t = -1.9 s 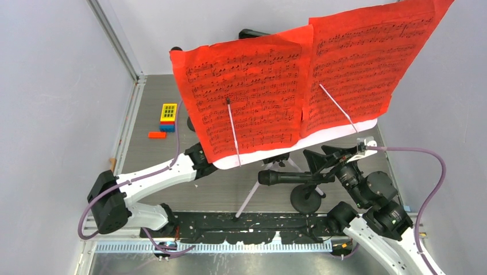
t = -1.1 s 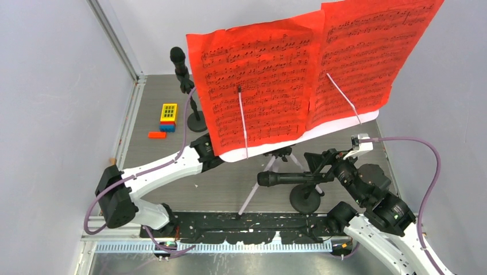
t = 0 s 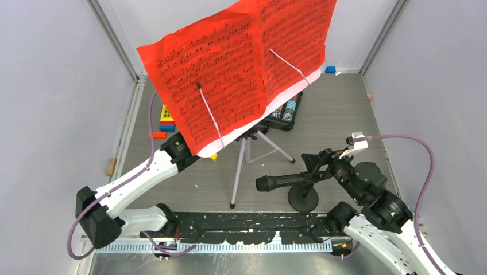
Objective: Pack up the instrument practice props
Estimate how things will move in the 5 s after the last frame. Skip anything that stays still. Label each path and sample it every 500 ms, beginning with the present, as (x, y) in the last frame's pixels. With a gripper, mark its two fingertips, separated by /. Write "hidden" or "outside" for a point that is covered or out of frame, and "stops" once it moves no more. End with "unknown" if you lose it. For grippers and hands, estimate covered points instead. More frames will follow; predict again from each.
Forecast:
robot's left gripper: (253, 116)/(256, 119) (250, 108)/(254, 112) (237, 104)/(255, 121) (221, 120)/(240, 134) (182, 153)/(202, 150) (156, 143)/(173, 146) (133, 104)/(153, 116) (154, 85)/(169, 99) (161, 86)/(172, 97) (166, 86)/(173, 95) (168, 86)/(174, 93)
robot's right gripper: (303, 154)/(320, 152) (304, 155)/(322, 152) (312, 154)/(331, 151) (315, 154)/(335, 152) (327, 144)/(348, 144) (322, 140)/(343, 138) (308, 140)/(325, 134) (283, 114)/(292, 104) (250, 93)/(256, 86) (247, 98)/(253, 88) (213, 119)/(218, 106)

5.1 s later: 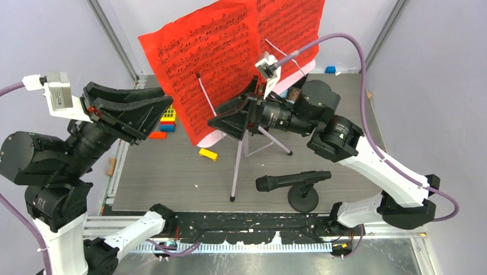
white perforated music stand: (239, 76) (239, 76) (239, 76) (237, 76) (235, 75) (234, 74) (233, 71) (230, 74) (228, 77) stops
red sheet music page: (206, 69) (206, 69) (206, 69) (203, 67) (199, 64) (195, 61) (194, 55) (190, 62) (189, 67) stops
robot's left gripper: (169, 86)/(174, 93) (175, 88)/(178, 92) (174, 83)/(183, 96) (147, 90)/(157, 99) (154, 93)/(159, 98) (155, 94)/(158, 97) (155, 94)/(158, 97) (158, 94)/(160, 96) (163, 99)/(164, 100) (165, 99)/(166, 99) (162, 90)/(173, 103)
robot's right gripper: (211, 120)/(217, 107) (209, 115)/(214, 106) (209, 110)/(210, 108) (209, 108)/(210, 107) (204, 105)/(204, 104) (194, 98)/(194, 97) (192, 87)/(193, 86) (192, 100)/(193, 100) (198, 106)/(198, 105) stops

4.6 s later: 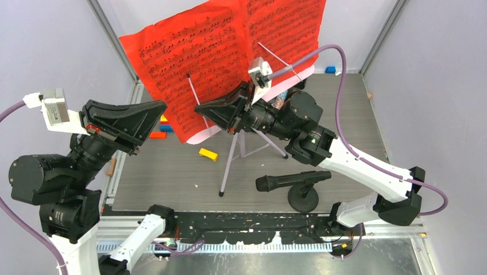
white perforated music stand: (228, 77) (228, 77) (228, 77) (228, 77) (228, 77) (228, 77) (226, 78) (224, 79) (220, 80) (218, 80) (215, 81)
red sheet music page: (191, 68) (189, 70) (188, 72) (191, 75) (194, 75) (194, 75) (193, 76) (190, 78) (190, 80) (187, 80) (183, 83)
red sheet music page: (282, 36) (282, 36) (282, 36) (282, 36) (282, 36) (282, 36) (280, 35) (276, 34) (270, 33) (267, 33) (261, 33)
robot's left gripper: (166, 98)/(166, 99) (161, 90)/(173, 103) (153, 92)/(166, 102) (151, 92)/(163, 102) (149, 97)/(161, 107) (152, 95)/(167, 106) (166, 96)/(170, 98) (166, 100)/(167, 100) (159, 103)/(163, 106) (160, 105)/(160, 105) (153, 110)/(157, 113)

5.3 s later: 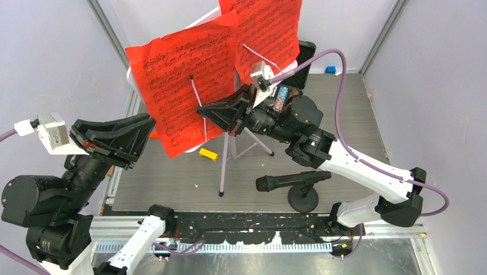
red sheet music page: (185, 82) (185, 82) (184, 82) (175, 85) (169, 91) (170, 93) (168, 93) (168, 94) (165, 96) (142, 108) (120, 140)
robot's left gripper: (150, 111)/(155, 114) (154, 111)/(157, 113) (155, 112)/(156, 112) (144, 122)/(144, 123) (134, 118)/(154, 130) (149, 107)/(163, 115) (156, 110)/(158, 111) (149, 110)/(156, 115) (150, 113)/(151, 113) (130, 132)/(130, 132) (94, 158)/(94, 158)

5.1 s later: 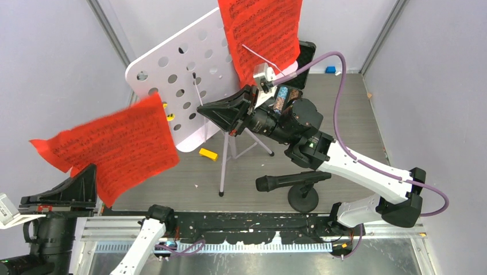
white perforated music stand: (215, 81) (215, 81) (215, 81) (216, 82) (217, 83) (217, 83) (216, 82) (216, 82) (214, 81) (208, 81) (204, 80)
red sheet music page: (116, 146) (140, 168) (154, 172) (171, 156) (175, 166) (179, 173) stops
red sheet music page: (261, 33) (261, 35) (261, 36) (261, 38) (262, 39) (262, 39) (262, 39) (262, 39) (262, 39) (258, 39) (252, 39)
robot's left gripper: (92, 160)/(92, 160) (110, 163)/(110, 162) (138, 163)/(139, 163) (162, 154)/(162, 154) (163, 166)/(164, 166) (157, 183)/(167, 165) (139, 168)/(149, 146) (135, 159)/(152, 142) (98, 156)/(113, 148) (120, 124)/(136, 133) (136, 118)/(150, 138)
robot's right gripper: (201, 106)/(201, 105) (201, 107)/(201, 106) (204, 107)/(204, 106) (209, 106)/(209, 106) (212, 107)/(212, 107) (212, 107)/(212, 107) (209, 112)/(212, 106) (208, 125)/(216, 109) (230, 123)/(237, 110) (199, 123)/(205, 114) (194, 120)/(200, 111)

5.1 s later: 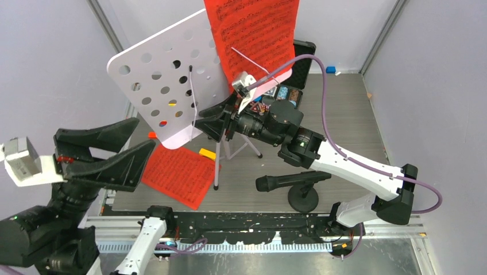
robot's left gripper: (139, 114)/(153, 134) (137, 96)/(152, 115) (138, 69)/(151, 78) (138, 55)/(150, 66) (141, 34)/(155, 43) (164, 26)/(181, 35) (163, 42)/(182, 51) (153, 54)/(171, 63) (148, 62)/(166, 72) (143, 69)/(160, 82) (152, 72)/(168, 85)
robot's right gripper: (195, 121)/(201, 111) (208, 119)/(214, 108) (222, 119)/(229, 106) (235, 118)/(244, 105) (244, 122)/(254, 110) (247, 121)/(257, 110) (248, 119)/(259, 108) (264, 112)/(279, 95) (256, 154)/(270, 132) (251, 138)/(265, 123) (241, 143)/(252, 131)

